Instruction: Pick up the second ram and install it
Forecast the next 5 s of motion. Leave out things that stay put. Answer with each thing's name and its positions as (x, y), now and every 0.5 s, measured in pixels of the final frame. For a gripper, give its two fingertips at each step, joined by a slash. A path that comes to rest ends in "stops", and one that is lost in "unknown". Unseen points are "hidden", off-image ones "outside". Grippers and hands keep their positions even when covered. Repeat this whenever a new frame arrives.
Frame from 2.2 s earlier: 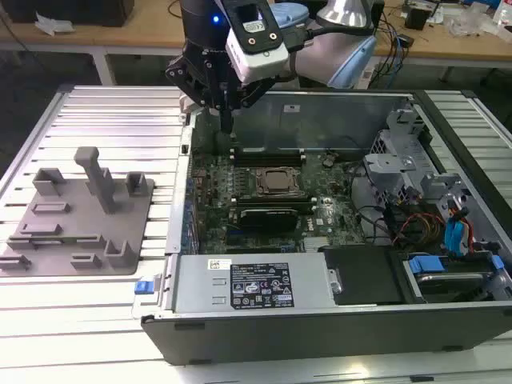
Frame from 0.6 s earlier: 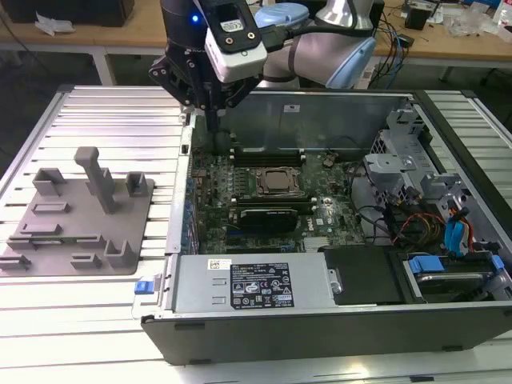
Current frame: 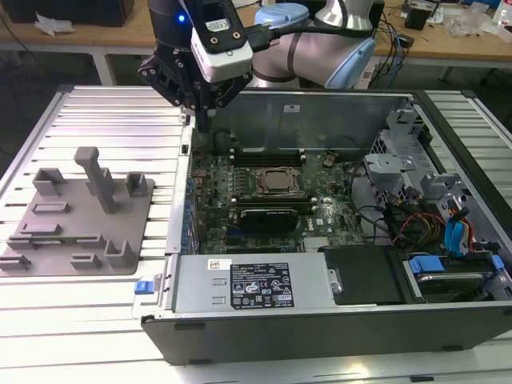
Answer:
gripper: (199, 144)/(199, 144) (189, 144)/(189, 144) (179, 144)/(179, 144) (168, 144)/(168, 144) (157, 144)/(157, 144) (147, 144)/(147, 144) (138, 144)/(138, 144) (129, 144)/(129, 144) (123, 144)/(123, 144) (114, 144)/(114, 144) (110, 144)/(110, 144)

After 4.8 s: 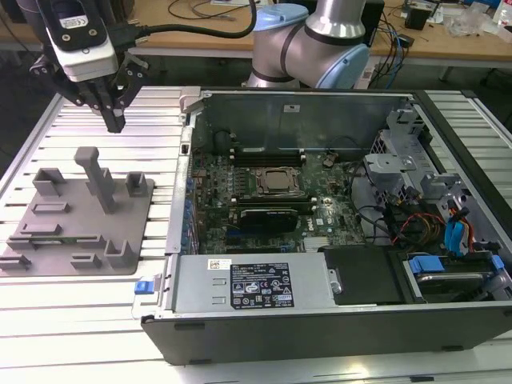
gripper: (111, 144)/(111, 144) (106, 144)/(106, 144) (98, 144)/(98, 144) (87, 144)/(87, 144) (75, 145)/(75, 145) (69, 146)/(69, 146) (61, 148)/(61, 148) (55, 150)/(55, 150) (49, 151)/(49, 151) (42, 154)/(42, 154) (37, 159)/(37, 159)

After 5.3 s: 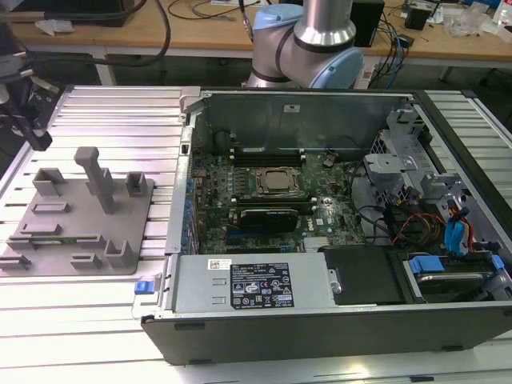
gripper: (35, 162)/(35, 162) (31, 166)/(31, 166) (29, 174)/(29, 174) (27, 186)/(27, 186) (27, 193)/(27, 193) stops

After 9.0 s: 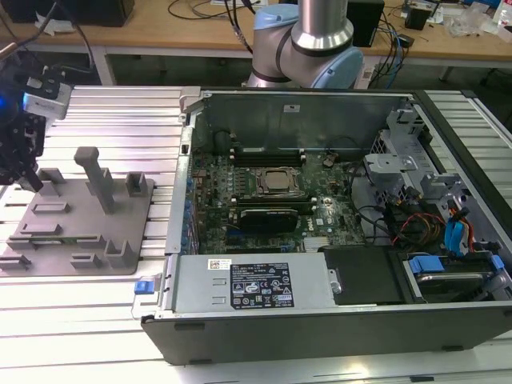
gripper: (26, 202)/(26, 202) (26, 203)/(26, 203) (27, 205)/(27, 205) (27, 205)/(27, 205) (27, 211)/(27, 211) (28, 215)/(28, 215) (29, 216)/(29, 216) (30, 222)/(30, 222) (31, 225)/(31, 225) (32, 229)/(32, 229) (33, 231)/(33, 231)

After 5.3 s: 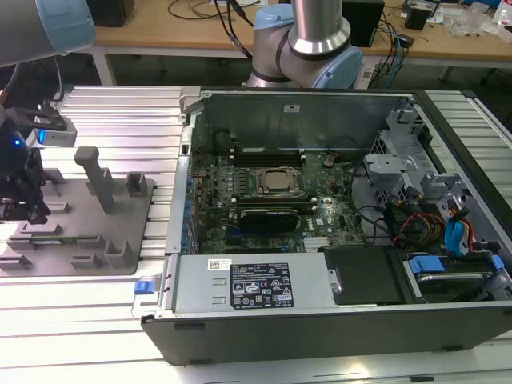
gripper: (33, 231)/(33, 232) (35, 225)/(30, 238) (37, 230)/(32, 243) (37, 238)/(32, 251) (39, 242)/(35, 256) (41, 245)/(37, 258) (41, 245)/(37, 259) (41, 248)/(38, 257) (40, 249)/(38, 255) (39, 250)/(38, 253) (39, 251)/(39, 251)

